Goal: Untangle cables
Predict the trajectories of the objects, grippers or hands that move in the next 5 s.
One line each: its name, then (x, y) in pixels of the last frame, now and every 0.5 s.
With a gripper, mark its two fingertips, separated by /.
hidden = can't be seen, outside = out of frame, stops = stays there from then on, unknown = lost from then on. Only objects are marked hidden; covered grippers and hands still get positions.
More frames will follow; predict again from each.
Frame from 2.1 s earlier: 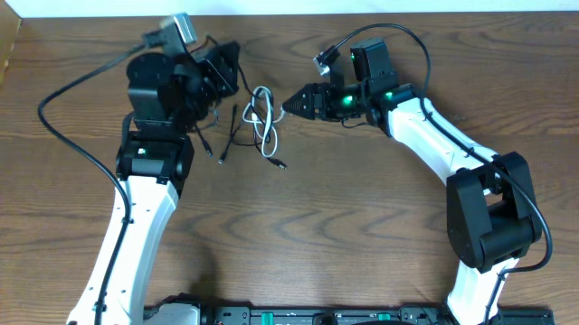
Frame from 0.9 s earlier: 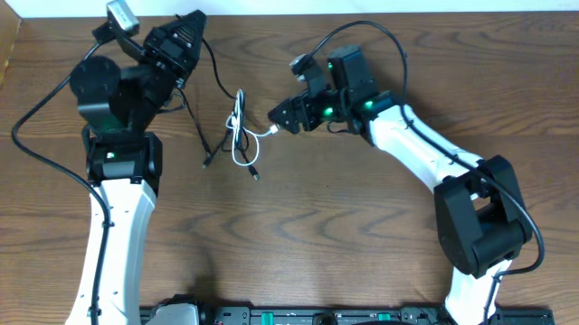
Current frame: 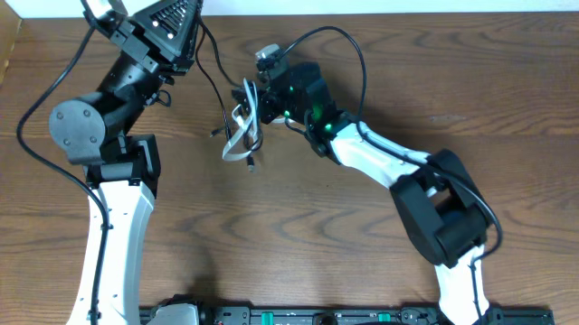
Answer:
long black cable: (217, 81) (185, 76) (97, 108) (124, 123) (176, 104) (191, 106) (215, 109) (226, 105) (288, 79) (398, 39) (463, 115)
white cable: (244, 125) (309, 107) (354, 103) (337, 118) (295, 136) stops
short black cable: (247, 129) (312, 117) (349, 105) (328, 119) (284, 137) stops
robot's left gripper: outside outside (41, 21)/(39, 20) (107, 28)/(106, 27) (151, 16)/(151, 15) (190, 26)/(190, 25) (222, 41)/(223, 41) (245, 47)/(245, 46) (236, 59)/(244, 47) (237, 75)/(249, 64) (232, 88)/(247, 74)
robot's right gripper: (235, 91)/(258, 77) (327, 89)/(354, 87) (386, 96)/(412, 97) (343, 100)/(361, 101) (292, 110)/(306, 106) (247, 104)/(248, 73) (229, 107)/(229, 74) (230, 86)/(230, 86) (296, 9)/(296, 9) outside (505, 67)/(505, 67)

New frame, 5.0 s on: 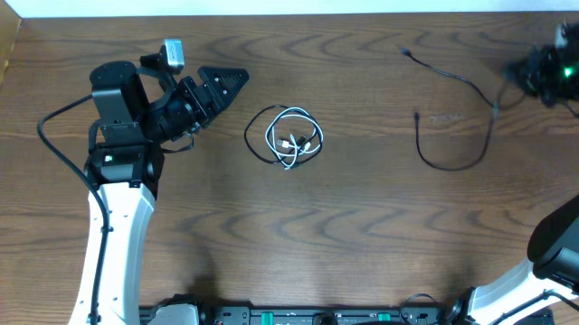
long black cable: (463, 115) (484, 126) (498, 134) stops
white cable: (293, 138) (293, 138) (293, 138) (293, 138) (293, 138) (293, 138) (294, 129) (286, 132) (290, 134) (294, 130) (305, 127)
robot's left gripper: (232, 88)/(247, 74) (219, 126)/(240, 107) (229, 134)/(248, 124) (258, 137)/(276, 131) (282, 144)/(305, 141) (300, 147)/(301, 146) (301, 109)/(303, 109) (299, 87)/(300, 87) (298, 88)/(300, 88) (298, 90)/(300, 91) (290, 69)/(292, 70)
robot's right gripper: (505, 67)/(505, 67) (559, 135)/(559, 135) (533, 125)/(574, 152) (465, 106)/(471, 109) (400, 108)/(408, 109) (366, 122)/(371, 122) (321, 119)/(328, 118) (307, 112)/(322, 112) (298, 126)/(312, 129) (298, 142)/(308, 144) (322, 162)/(323, 162)

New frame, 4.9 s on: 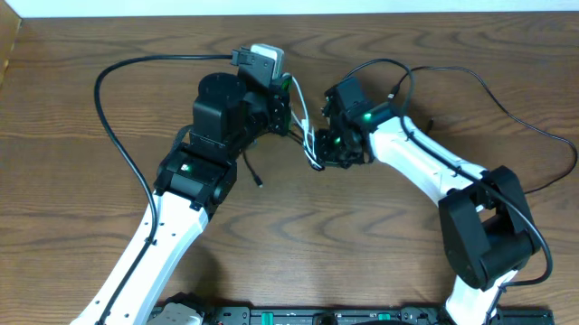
white cable: (304, 125) (311, 137) (324, 164) (327, 170) (327, 170) (327, 170) (327, 170) (327, 170) (327, 166) (316, 140) (305, 131)
short black cable: (282, 144) (300, 150) (316, 159) (319, 161) (319, 161) (319, 161) (319, 161) (319, 161) (319, 159) (310, 148) (300, 139)
robot's left gripper: (289, 76)/(291, 76) (270, 53)/(272, 54) (165, 33)/(167, 33) (203, 68)/(205, 68) (302, 158)/(304, 158) (336, 198)/(340, 203) (347, 183)/(353, 190) (348, 188)/(350, 190) (350, 187)/(351, 189) (343, 169)/(344, 170) (313, 129)/(314, 129)
robot's right gripper: (317, 159)/(320, 159) (336, 161)/(336, 161) (358, 150)/(361, 150) (340, 151)/(358, 147) (354, 166)/(365, 166) (361, 169)/(372, 169) (368, 164)/(378, 164) (371, 163)/(382, 163) (371, 163)/(382, 163) (350, 150)/(357, 151) (334, 135)/(341, 135)

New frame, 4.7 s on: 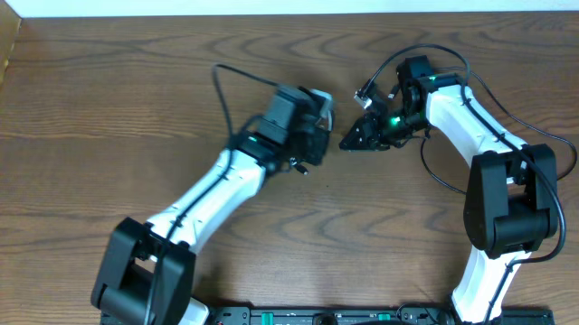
white cable: (309, 124) (301, 135) (295, 145) (295, 145) (295, 146) (288, 138) (296, 142) (270, 147) (244, 152) stops
short black cable: (303, 140) (299, 139) (295, 138) (295, 135) (295, 132) (289, 126) (310, 134) (274, 133) (238, 132) (232, 134) (232, 136)
robot's left gripper: (328, 138)/(330, 138) (312, 128)/(313, 128) (305, 124)/(305, 123) (305, 124)/(305, 124) (305, 123)/(305, 123) (295, 117)/(296, 117) (265, 116)/(266, 115) (210, 95)/(211, 95) (208, 94)/(208, 93) (193, 104)/(194, 103) (195, 115)/(196, 114)
robot's right gripper: (341, 146)/(348, 146) (328, 127)/(333, 126) (314, 123)/(317, 122) (308, 103)/(310, 105) (305, 108)/(306, 109) (327, 124)/(327, 124) (368, 136)/(368, 136) (400, 130)/(400, 130) (333, 125)/(352, 125) (272, 132)/(288, 124) (230, 126)/(242, 116)

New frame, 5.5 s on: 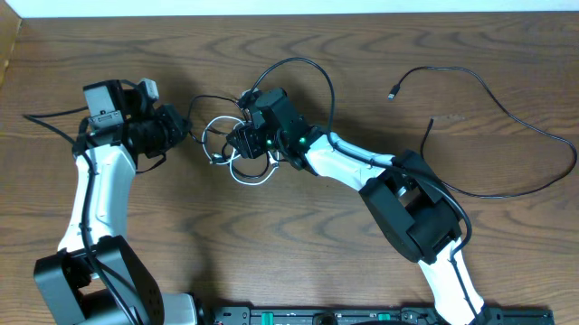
white cable: (242, 151) (242, 151) (239, 148) (251, 107) (257, 109) (235, 142) (232, 145) (238, 146) (249, 148) (250, 153) (242, 154)
short black cable: (230, 138) (232, 138) (225, 136) (226, 133) (226, 137) (220, 150) (221, 150) (226, 149) (237, 150) (239, 153) (235, 155)
robot's left gripper: (190, 122)/(191, 121) (198, 121)/(199, 120) (182, 124)/(184, 123) (166, 129)/(167, 129) (156, 135)/(157, 134) (154, 135)/(155, 134) (164, 133)/(166, 132) (167, 132)/(169, 131) (215, 112)/(216, 111) (222, 103)/(222, 102) (226, 101)/(226, 99)
robot's right gripper: (228, 138)/(246, 130) (221, 145)/(234, 140) (229, 140)/(229, 140) (267, 78)/(267, 78) (329, 25)/(329, 25) (385, 19)/(387, 18) (319, 73)/(343, 64) (248, 126)/(273, 121) (233, 117)/(241, 106) (222, 129)/(225, 121) (231, 119)/(235, 108)

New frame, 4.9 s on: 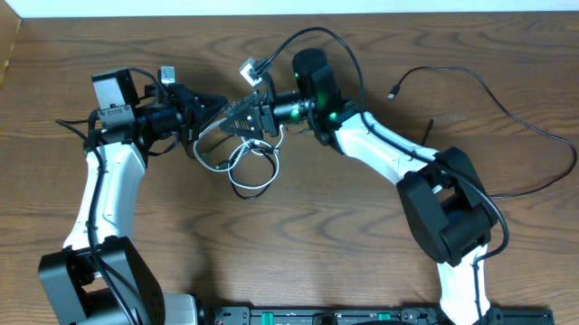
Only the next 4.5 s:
short black cable: (235, 155) (235, 154) (235, 153) (235, 153) (236, 156) (238, 163) (242, 165) stops
robot's left gripper: (226, 101)/(226, 99) (201, 125)/(203, 120) (175, 144)/(181, 137) (171, 148)/(179, 139) (170, 149)/(179, 139) (170, 149)/(179, 139) (170, 149)/(179, 139) (170, 149)/(179, 139) (150, 153)/(160, 144) (128, 166)/(136, 155)
robot's right gripper: (224, 125)/(229, 114) (250, 119)/(256, 115) (249, 116)/(257, 113) (223, 141)/(232, 128) (223, 146)/(232, 129) (230, 158)/(240, 139) (248, 124)/(263, 106) (250, 141)/(262, 130) (219, 100)/(232, 86) (192, 141)/(206, 116)

